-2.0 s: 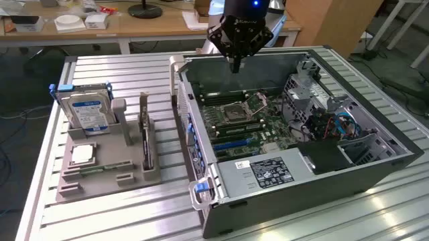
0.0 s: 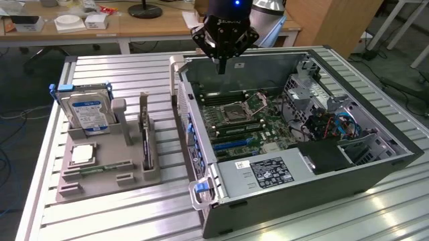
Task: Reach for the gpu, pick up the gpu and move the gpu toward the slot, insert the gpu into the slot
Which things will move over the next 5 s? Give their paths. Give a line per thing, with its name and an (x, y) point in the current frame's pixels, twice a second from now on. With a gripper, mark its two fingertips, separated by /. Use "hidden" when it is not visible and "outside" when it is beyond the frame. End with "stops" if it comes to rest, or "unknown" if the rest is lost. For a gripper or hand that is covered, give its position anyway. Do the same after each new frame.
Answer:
gripper: (219, 73)/(219, 73) (214, 73)/(214, 73) (209, 73)/(209, 73) (204, 74)/(204, 74) (199, 74)/(199, 74) (194, 75)/(194, 75) (189, 75)/(189, 75) (184, 76)/(184, 76) (179, 76)/(179, 76) (174, 77)/(174, 77) (169, 77)/(169, 77)

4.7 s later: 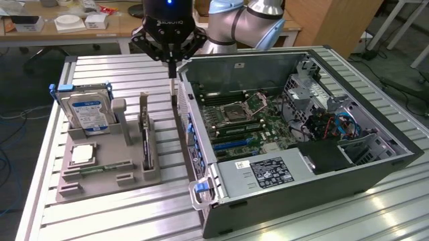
gripper: (172, 77)/(172, 77) (167, 77)/(167, 77) (161, 78)/(161, 78) (156, 78)/(156, 78) (151, 79)/(151, 79) (146, 79)/(146, 79) (141, 80)/(141, 80) (135, 80)/(135, 80) (130, 81)/(129, 81) (125, 81)/(125, 81) (120, 82)/(120, 82)

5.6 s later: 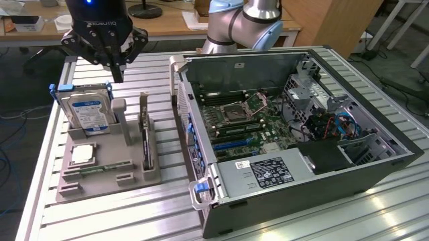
gripper: (119, 82)/(119, 82) (120, 82)/(119, 82) (120, 82)/(119, 82) (126, 81)/(113, 82) (131, 80)/(107, 82) (136, 79)/(102, 81) (135, 79)/(101, 83) (138, 82)/(104, 86) (140, 85)/(107, 90) (143, 89)/(110, 94) (146, 91)/(114, 96)

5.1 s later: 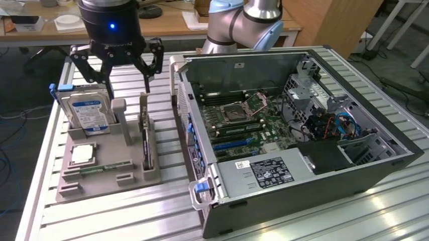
gripper: (146, 92)/(114, 97) (147, 99)/(115, 105) (148, 102)/(115, 107) (148, 104)/(116, 110) (148, 106)/(117, 112) (149, 108)/(118, 114) (151, 110)/(120, 115) (152, 111)/(121, 116) (153, 113)/(123, 118) (153, 116)/(124, 120) (154, 118)/(125, 122)

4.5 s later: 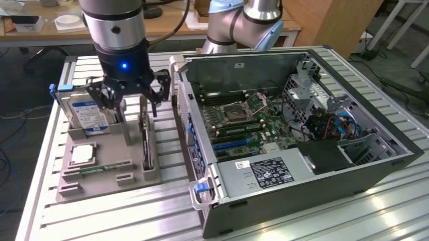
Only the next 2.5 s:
gripper: (153, 116)/(124, 120) (154, 118)/(125, 122) (155, 120)/(125, 125) (155, 122)/(126, 127) (155, 124)/(127, 129) (156, 126)/(127, 131)

